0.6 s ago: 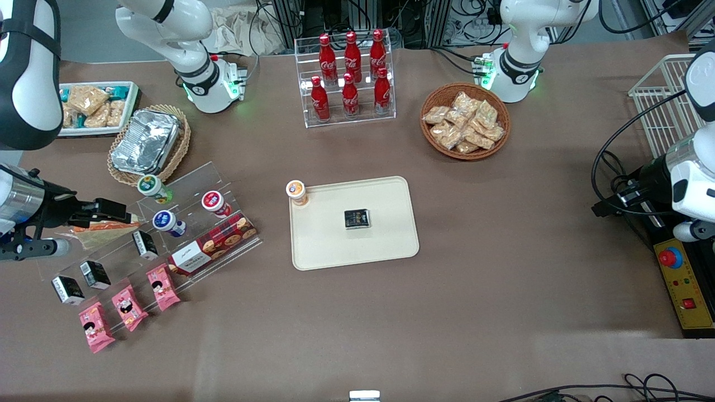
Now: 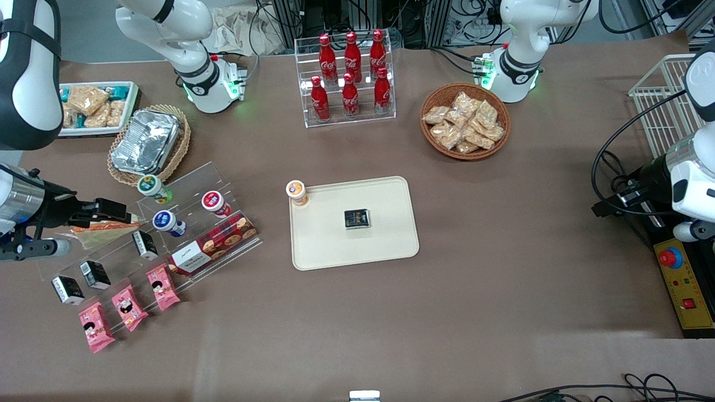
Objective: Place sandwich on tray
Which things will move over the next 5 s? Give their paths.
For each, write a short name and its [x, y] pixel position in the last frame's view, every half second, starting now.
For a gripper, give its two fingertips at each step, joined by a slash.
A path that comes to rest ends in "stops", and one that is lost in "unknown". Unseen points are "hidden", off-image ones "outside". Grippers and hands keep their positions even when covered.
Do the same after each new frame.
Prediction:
wrapped triangular sandwich: [103, 228] [103, 228] [103, 228] [103, 228] [103, 228] [103, 228] [103, 228] [102, 226] [101, 221] [98, 214] [130, 210]
gripper: [92, 223]/[129, 219] [85, 220]/[123, 218] [50, 202]/[84, 211] [35, 196]/[58, 216] [60, 207]/[72, 234] [74, 206]/[85, 234] [77, 208]/[86, 234] [85, 217]/[90, 232] [86, 219]/[89, 224] [78, 206]/[82, 209] [110, 209]/[115, 211]

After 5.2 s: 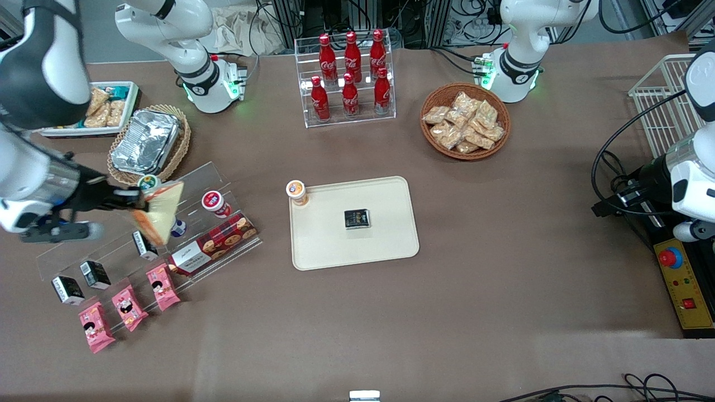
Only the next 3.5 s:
wrapped triangular sandwich: [159, 210] [244, 217] [328, 224] [349, 234] [349, 241] stops
gripper: [141, 208]/[147, 208] [226, 205]/[231, 201] [320, 215]/[323, 211] [346, 229]/[347, 225] [350, 240]/[351, 236] [351, 246]/[356, 228] [324, 241]/[343, 215] [235, 242]/[267, 218]

